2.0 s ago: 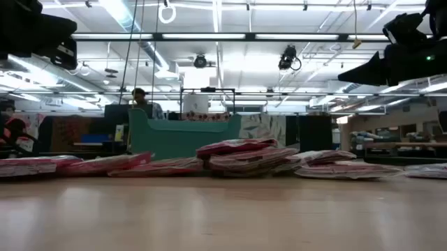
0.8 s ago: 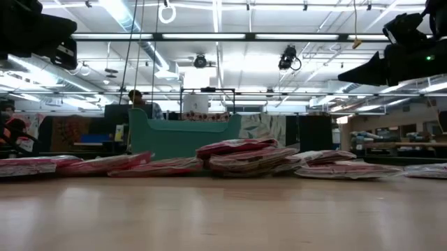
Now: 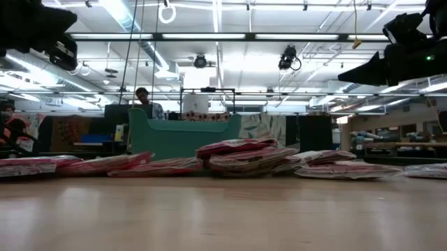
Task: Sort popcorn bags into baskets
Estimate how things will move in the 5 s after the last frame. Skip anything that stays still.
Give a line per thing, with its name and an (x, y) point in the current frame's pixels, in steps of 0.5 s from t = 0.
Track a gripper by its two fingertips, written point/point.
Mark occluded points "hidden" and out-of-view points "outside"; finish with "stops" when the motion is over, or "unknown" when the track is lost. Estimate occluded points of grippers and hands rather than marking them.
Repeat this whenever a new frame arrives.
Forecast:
red popcorn bag: (34, 166) (34, 166) (34, 166) (34, 166) (34, 166) (34, 166) (29, 165) (42, 148) (124, 86) (192, 85) (183, 129)
robot's left gripper: (76, 16)/(75, 14) (81, 1)/outside (89, 31)/(88, 29) (93, 71)/(93, 70) (44, 131)/(16, 129) (31, 156)/outside (16, 170)/outside (29, 155)/(28, 156) (125, 85)/(125, 85) (189, 84)/(189, 84) (176, 126)/(176, 127)

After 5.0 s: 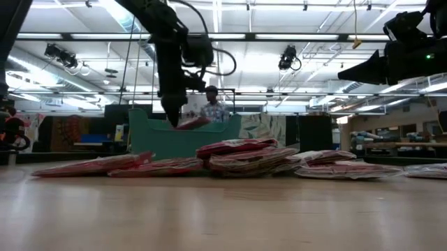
red popcorn bag: (94, 166) (94, 166) (94, 166) (94, 166) (94, 166) (94, 166) (87, 165) (77, 165) (82, 165) (142, 129) (180, 87)
robot's left gripper: (176, 126)/(176, 127) (185, 112)/(183, 114) (175, 121)/(166, 123) (118, 139)/(102, 140) (149, 140)/(137, 141) (158, 152)/(146, 151) (141, 164)/(121, 161) (131, 174)/(114, 171) (131, 160)/(131, 160) (157, 108)/(157, 108) (181, 74)/(181, 74)

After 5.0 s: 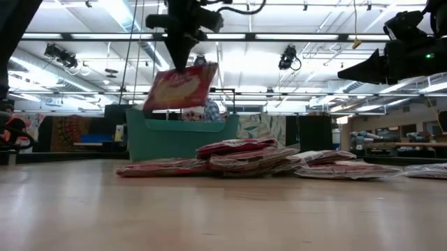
red popcorn bag: (180, 87) (186, 109) hidden hidden hidden hidden hidden hidden hidden hidden hidden
red popcorn bag: (236, 147) (236, 147) (236, 147) (236, 147) (236, 147) (236, 147) (236, 146) (241, 145) (221, 130) (194, 154) (194, 154)
red popcorn bag: (258, 167) (258, 167) (258, 167) (258, 167) (258, 167) (258, 167) (259, 167) (270, 164) (275, 165) stops
robot's left gripper: (181, 74)/(181, 74) (181, 99)/(181, 99) (174, 121)/(174, 121) (199, 102)/(198, 104) (217, 121)/(208, 127) (217, 140)/(193, 155) (219, 152)/(200, 166) (210, 159)/(209, 159) (195, 119)/(195, 119) (188, 72)/(188, 72) (177, 107)/(168, 112)

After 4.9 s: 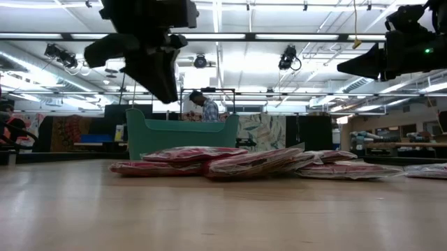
red popcorn bag: (194, 154) (194, 154) (198, 154) (203, 151) (207, 108) (201, 91) (181, 118) hidden hidden hidden hidden
robot's left gripper: (177, 101)/(172, 104) (179, 133)/(158, 150) (177, 150)/(157, 165) (168, 163)/(164, 166) (184, 108)/(184, 108) (185, 92)/(185, 92) (176, 115)/(177, 116) (189, 110)/(190, 112) (182, 109)/(178, 110) (150, 136)/(137, 141) (145, 156)/(124, 170)

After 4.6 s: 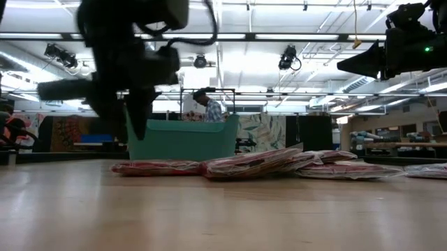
red popcorn bag: (159, 168) (162, 167) (166, 167) (178, 155) (187, 123) (192, 88) (176, 102) hidden hidden hidden hidden
red popcorn bag: (251, 163) (255, 163) (258, 162) (251, 163) (246, 164) (244, 164) stops
robot's left gripper: (143, 140)/(129, 146) (146, 158)/(122, 173) (141, 171)/(127, 179) (136, 171)/(136, 171) (164, 112)/(164, 112) (178, 73)/(178, 73) (166, 91)/(166, 92) (172, 104)/(173, 106) (212, 100)/(211, 100) (225, 101)/(219, 104) (208, 147)/(189, 155)

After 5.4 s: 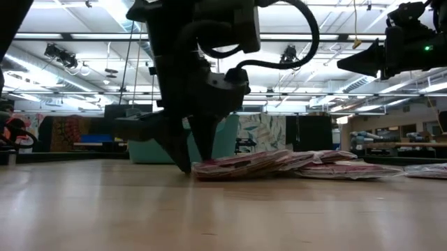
red popcorn bag: (242, 165) (240, 154) (218, 101) (184, 99) hidden hidden hidden hidden hidden hidden hidden
red popcorn bag: (274, 164) (272, 164) (266, 165) (265, 165) (265, 165) (265, 165) (264, 165) (262, 165) (263, 165) (253, 164) (236, 131)
robot's left gripper: (209, 163)/(192, 175) (195, 171)/(193, 172) (186, 110)/(186, 111) (162, 101)/(162, 102) (161, 108)/(163, 110) (202, 103)/(202, 104) (233, 110)/(224, 114) (231, 147)/(219, 155) (233, 163)/(220, 172) (224, 175)/(222, 176) (209, 127)/(209, 128)

